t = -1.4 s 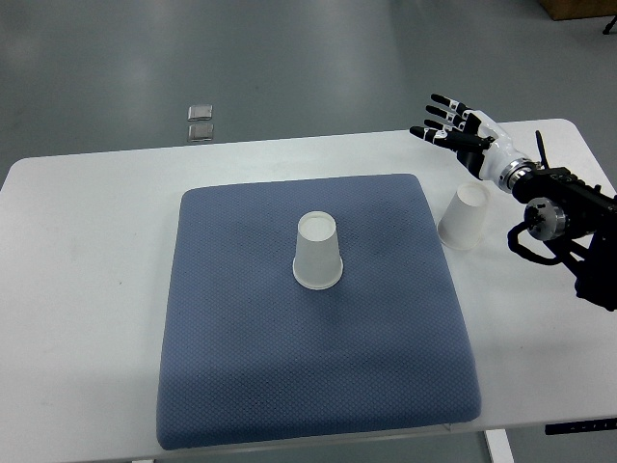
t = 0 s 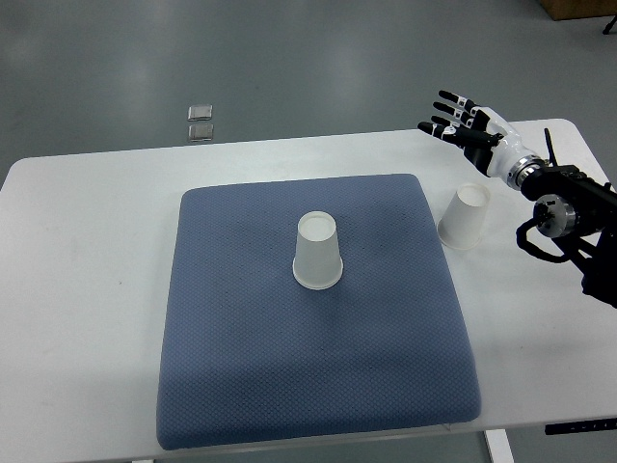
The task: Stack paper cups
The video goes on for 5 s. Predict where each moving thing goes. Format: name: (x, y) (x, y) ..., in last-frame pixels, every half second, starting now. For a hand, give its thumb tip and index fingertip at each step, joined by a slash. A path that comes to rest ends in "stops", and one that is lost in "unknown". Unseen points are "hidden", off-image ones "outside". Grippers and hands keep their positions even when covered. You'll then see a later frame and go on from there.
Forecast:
white paper cup: (464, 217) (464, 217) (464, 217) (464, 217) (464, 217) (464, 217) (462, 217) (462, 217) (425, 135) (325, 173) (321, 191)
five-fingered robot hand: (435, 132)/(418, 125) (452, 127)/(433, 121) (464, 168)/(455, 126) (472, 202)/(447, 149) (478, 222)/(440, 171) (481, 224)/(446, 181) (475, 218)/(447, 187) (470, 215)/(447, 190) (439, 135)/(413, 106) (345, 167)/(307, 142) (340, 185)/(299, 165)

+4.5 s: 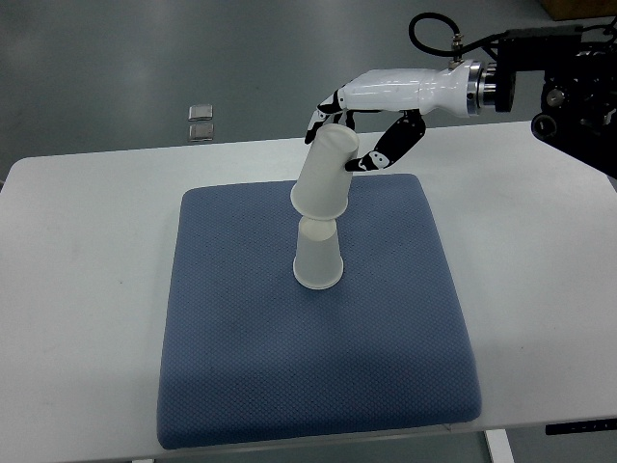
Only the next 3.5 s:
white paper cup: (325, 173) (321, 191) (321, 203) (324, 208) (320, 232) (317, 247) stops
five-fingered robot hand: (345, 167)/(307, 142) (340, 185)/(299, 165) (337, 197)/(296, 179) (339, 203)/(299, 186) (348, 208)/(295, 179) (356, 189)/(312, 148) (382, 134)/(403, 109) (401, 141)/(430, 131)

